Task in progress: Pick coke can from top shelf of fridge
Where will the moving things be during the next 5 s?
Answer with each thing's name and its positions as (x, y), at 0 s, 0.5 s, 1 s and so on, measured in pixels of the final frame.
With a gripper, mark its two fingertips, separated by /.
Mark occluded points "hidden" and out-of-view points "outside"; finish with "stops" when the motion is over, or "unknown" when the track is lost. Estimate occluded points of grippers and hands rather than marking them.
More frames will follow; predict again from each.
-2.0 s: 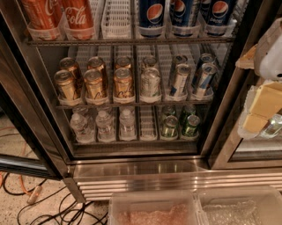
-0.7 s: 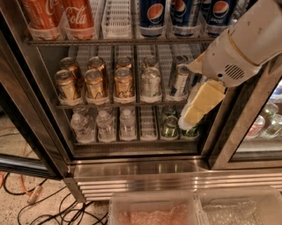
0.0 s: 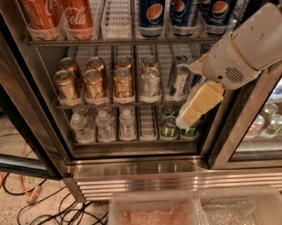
robot gripper: (181, 124)/(189, 67) (158, 105)/(171, 47) (137, 91)/(152, 34) (123, 82)/(140, 27) (110, 75)/(134, 23) (98, 69)/(128, 18) (85, 62)/(119, 14) (75, 55)/(110, 9) (69, 51)/(105, 7) (68, 48)/(105, 5) (65, 44)/(101, 3)

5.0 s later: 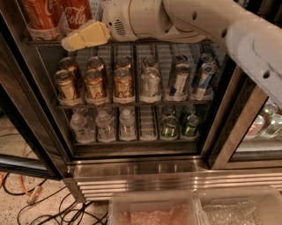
red Coca-Cola can: (77, 14) (77, 14) (77, 14) (75, 14) (74, 14) (74, 14) (74, 13) (74, 14) (75, 10) (74, 5) (72, 3)
robot gripper: (65, 44)/(101, 3) (60, 42)/(96, 2) (55, 40)/(91, 1) (50, 35)/(84, 0) (49, 28)/(75, 2) (55, 20)/(69, 6) (57, 16)/(67, 6) (57, 17)/(67, 7) (57, 12)/(68, 3) (56, 6)/(68, 1) (53, 4)/(65, 0)

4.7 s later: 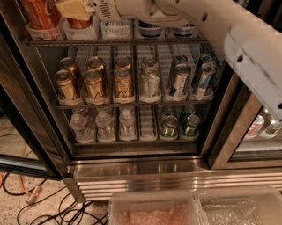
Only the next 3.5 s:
red Coca-Cola can: (74, 3) (71, 3) (74, 5) (80, 8) (86, 12) (97, 21) (115, 35) (130, 45)
robot gripper: (56, 4)/(67, 0) (51, 4)/(64, 0) (54, 7)/(67, 1) (61, 11)/(73, 3) (68, 16)/(79, 4) (81, 26)/(91, 13) (99, 41)/(109, 27) (113, 52)/(123, 37)

